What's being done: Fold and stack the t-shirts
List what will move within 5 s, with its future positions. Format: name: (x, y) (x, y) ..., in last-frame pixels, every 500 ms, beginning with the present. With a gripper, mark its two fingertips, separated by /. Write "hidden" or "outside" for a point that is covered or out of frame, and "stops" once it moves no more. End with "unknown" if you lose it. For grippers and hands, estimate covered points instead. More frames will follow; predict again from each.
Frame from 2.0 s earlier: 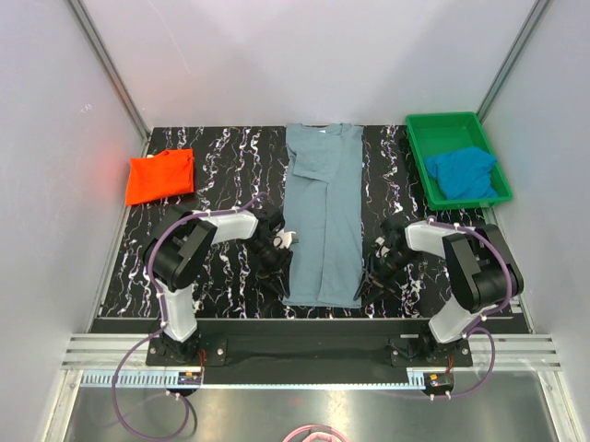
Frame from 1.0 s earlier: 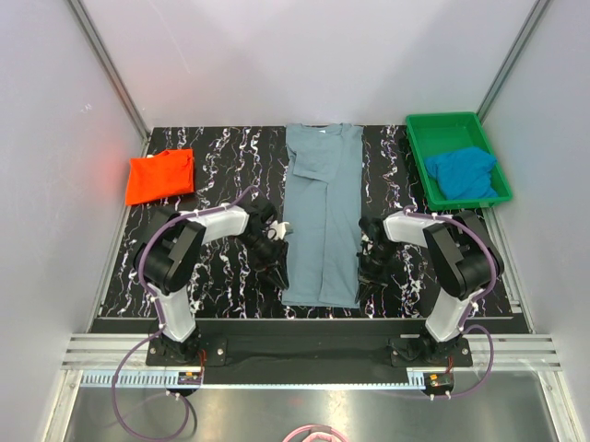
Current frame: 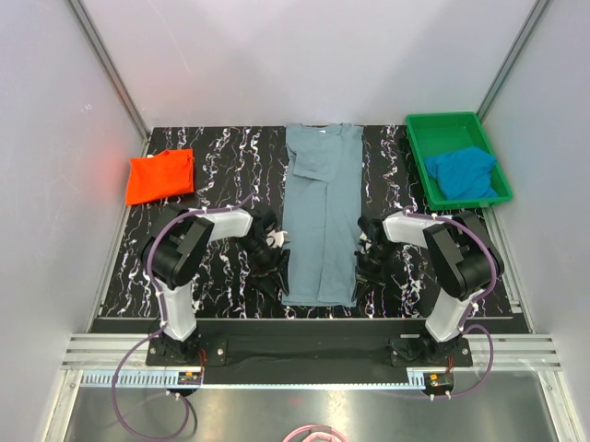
grey-blue t-shirt: (323, 215) (323, 215) (323, 209) (324, 196) (324, 189) (323, 182) stops
robot's left gripper: (277, 297)/(289, 294) (285, 295)/(285, 295) (287, 280)/(287, 280) (284, 255)/(284, 255) (286, 225)/(286, 225) (288, 203)/(288, 203) (286, 187)/(286, 187) (285, 187)/(285, 188) (268, 175)/(288, 181) (299, 198)/(316, 203) (298, 212)/(314, 214)
robot's right gripper: (354, 300)/(354, 300) (354, 297)/(354, 297) (357, 274)/(357, 274) (362, 242)/(362, 242) (361, 217)/(361, 217) (360, 198)/(360, 198) (358, 190)/(358, 190) (357, 188)/(357, 188) (353, 180)/(366, 181) (334, 181)/(343, 183) (327, 184)/(336, 187)

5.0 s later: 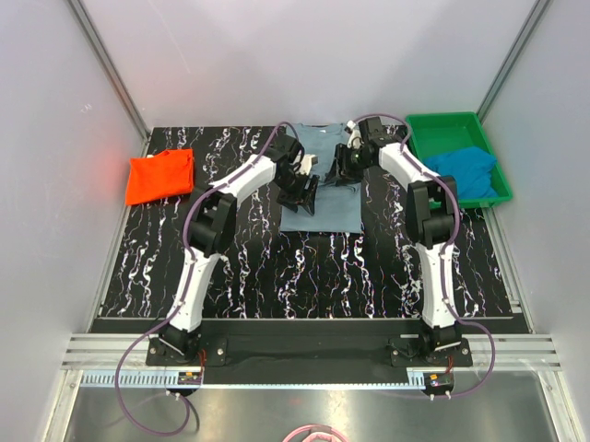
robot's left gripper: (298, 212)/(314, 214) (301, 214)/(318, 218) (302, 215)/(318, 218) (301, 216)/(317, 219) (301, 217)/(317, 220) (300, 218)/(316, 221) (300, 218)/(316, 221) (293, 212)/(317, 218) (276, 222)/(299, 224) (282, 232)/(300, 232) (285, 234)/(300, 233)
robot's right gripper: (326, 182)/(336, 185) (325, 161)/(336, 163) (326, 168)/(336, 170) (323, 194)/(332, 199) (325, 206)/(334, 211) (324, 197)/(333, 201) (324, 159)/(335, 162) (348, 167)/(360, 170) (358, 215)/(367, 220) (356, 220)/(365, 225) (357, 229)/(364, 233)

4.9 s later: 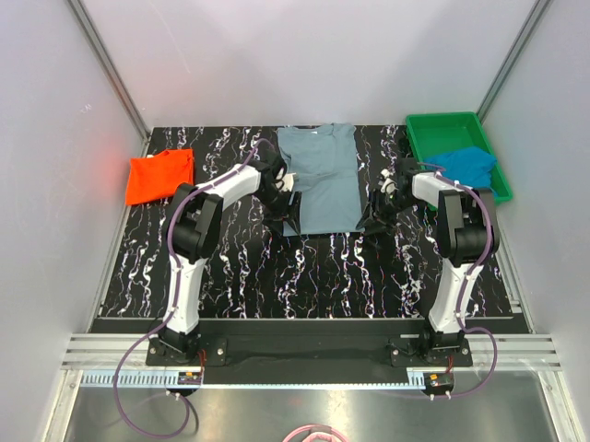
grey-blue t-shirt: (321, 180) (321, 180) (321, 180) (323, 186) (324, 196) (324, 202) (324, 182) stops
robot's left gripper: (285, 234)/(300, 233) (286, 236)/(298, 235) (290, 237)/(290, 237) (285, 222)/(285, 222) (282, 213)/(282, 213) (289, 189)/(289, 189) (284, 156)/(292, 158) (276, 156)/(303, 164) (268, 164)/(291, 163) (273, 185)/(293, 178) (284, 183)/(297, 175)
robot's right gripper: (357, 229)/(364, 233) (357, 231)/(361, 234) (359, 226)/(359, 226) (360, 228)/(360, 228) (363, 217)/(363, 217) (359, 190)/(359, 190) (354, 154)/(358, 155) (350, 153)/(366, 156) (336, 162)/(348, 169) (336, 178)/(347, 186) (337, 183)/(348, 190)

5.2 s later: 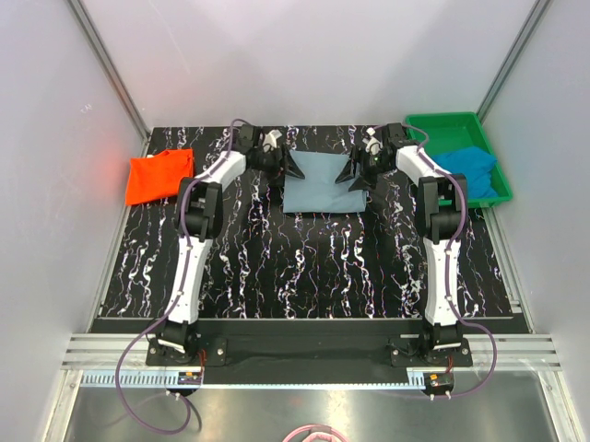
grey-blue t-shirt: (324, 182) (324, 184) (270, 176) (209, 175) (179, 159) (173, 162) (166, 165) (160, 169) (156, 173) stops
robot's left gripper: (295, 185)/(304, 177) (301, 186)/(302, 186) (247, 166)/(248, 166) (190, 168)/(192, 167) (167, 145)/(169, 145) (152, 151)/(153, 150) (138, 151)/(140, 152) (137, 156)/(138, 156) (119, 157)/(146, 167) (208, 122)/(240, 130) (256, 157)/(286, 172)
robot's right gripper: (336, 183)/(348, 191) (337, 183)/(349, 190) (354, 157)/(367, 163) (356, 161)/(368, 169) (358, 165)/(370, 172) (358, 167)/(370, 175) (358, 170)/(370, 178) (360, 172)/(373, 180) (363, 173)/(375, 181) (401, 156)/(424, 164) (437, 160)/(469, 169)

